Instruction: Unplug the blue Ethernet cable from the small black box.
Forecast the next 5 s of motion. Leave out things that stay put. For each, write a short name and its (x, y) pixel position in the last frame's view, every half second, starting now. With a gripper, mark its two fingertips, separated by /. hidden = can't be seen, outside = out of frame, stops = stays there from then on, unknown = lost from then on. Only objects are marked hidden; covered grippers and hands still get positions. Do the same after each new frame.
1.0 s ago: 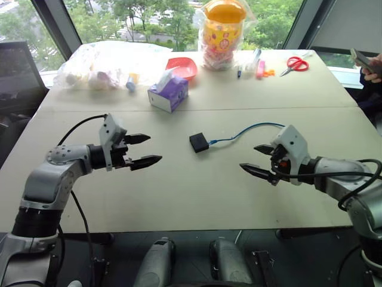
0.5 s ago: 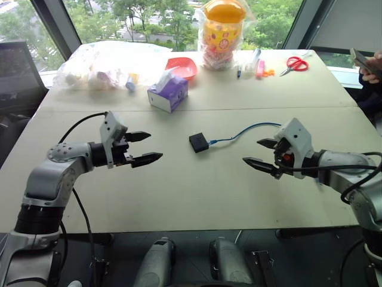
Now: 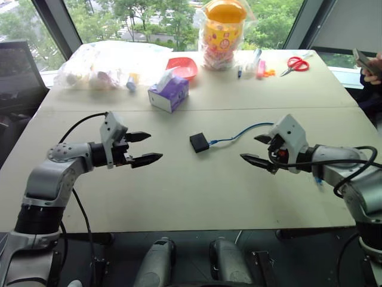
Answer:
small black box: (199, 142) (198, 141) (197, 141) (197, 135) (196, 125) (190, 119) (183, 124) (176, 128) stops
blue Ethernet cable: (270, 136) (270, 137) (269, 137) (268, 138) (265, 142) (262, 142) (260, 145) (258, 148) (257, 149) stops
left gripper: (152, 135)/(164, 155) (151, 136)/(164, 156) (150, 137)/(164, 157) (153, 134)/(166, 153) (167, 116)/(179, 131) (177, 117)/(186, 129) (179, 123)/(185, 133) (181, 129)/(185, 136) stops
right gripper: (254, 138)/(240, 155) (238, 138)/(229, 150) (220, 139)/(216, 146) (209, 138)/(209, 142) (209, 128)/(208, 133) (207, 122)/(205, 132) (206, 124)/(201, 143) (204, 126)/(196, 155) (199, 126)/(192, 147) (195, 130)/(189, 142) (194, 133)/(190, 139)

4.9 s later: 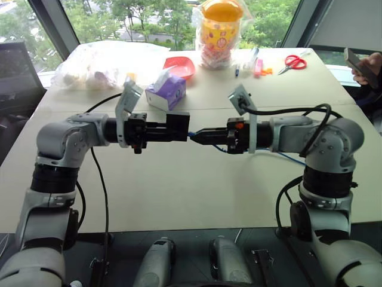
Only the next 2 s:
small black box: (177, 127) (176, 130) (174, 127) (168, 130) (185, 134)
blue Ethernet cable: (257, 151) (256, 154) (254, 157) (258, 159) (267, 155)
left gripper: (181, 127)/(186, 137) (180, 131)/(185, 141) (178, 129)/(183, 138) (174, 131)/(177, 141) (187, 135)/(190, 142)
right gripper: (194, 133)/(190, 138) (194, 136)/(189, 142) (195, 135)/(191, 139) (215, 140)/(211, 143) (237, 126)/(234, 130)

